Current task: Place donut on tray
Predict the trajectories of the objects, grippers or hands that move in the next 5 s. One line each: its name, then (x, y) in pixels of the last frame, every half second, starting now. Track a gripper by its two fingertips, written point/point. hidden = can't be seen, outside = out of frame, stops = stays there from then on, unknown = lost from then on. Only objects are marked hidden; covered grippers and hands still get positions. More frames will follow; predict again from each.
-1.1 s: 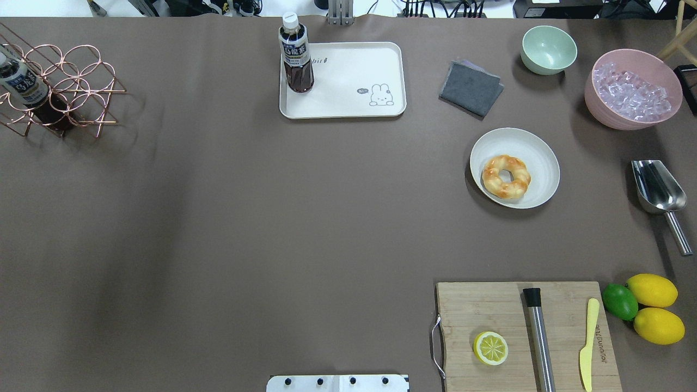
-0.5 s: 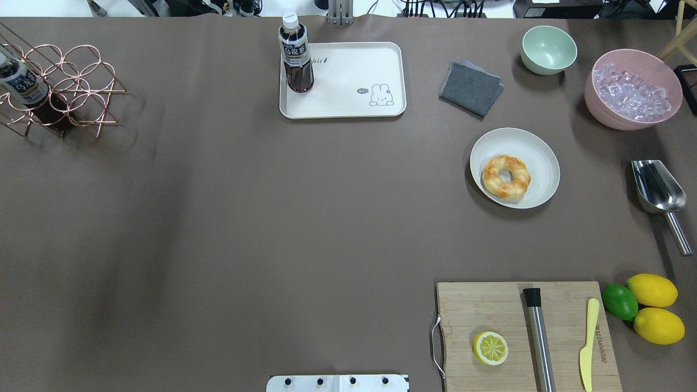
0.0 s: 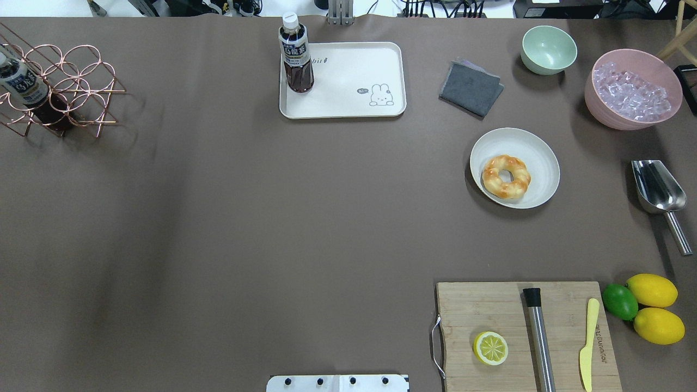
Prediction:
white round plate: (515, 168) (515, 168) (515, 168) (515, 168) (515, 168) (515, 168) (515, 168) (515, 168) (512, 168) (500, 162) (483, 149)
golden ring donut: (505, 177) (505, 177) (505, 177) (505, 177) (505, 177) (505, 177) (505, 177) (505, 177) (503, 177) (491, 171) (473, 157)
black robot gripper: outside outside outside outside (612, 139)/(656, 144) (557, 153)/(597, 160) (543, 163)/(580, 168) (536, 168)/(571, 173) (541, 170)/(556, 173) (538, 168)/(542, 169) (523, 157)/(528, 158)

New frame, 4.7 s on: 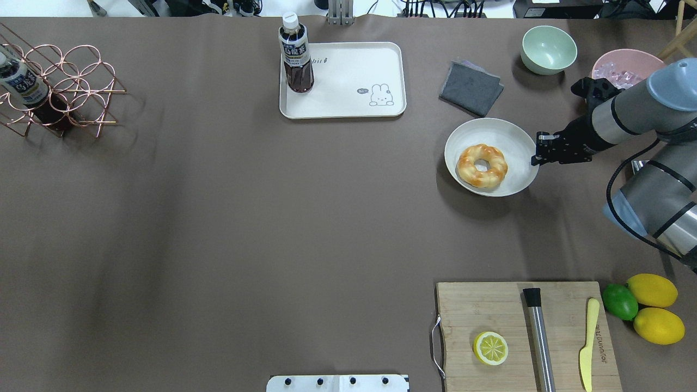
white round plate: (491, 157) (477, 144) (441, 112) (399, 80) (365, 60) (359, 66) stops
golden ring donut: (481, 166) (467, 152) (430, 121) (388, 89) (356, 69) (350, 73) stops
black robot gripper: (533, 163)/(537, 166) (517, 152)/(522, 153) (481, 121)/(485, 123) (438, 89)/(442, 92) (402, 70)/(405, 72) (387, 66)/(402, 73) (436, 69)/(464, 83) (507, 79)/(542, 96) (590, 117)/(624, 128) outside outside

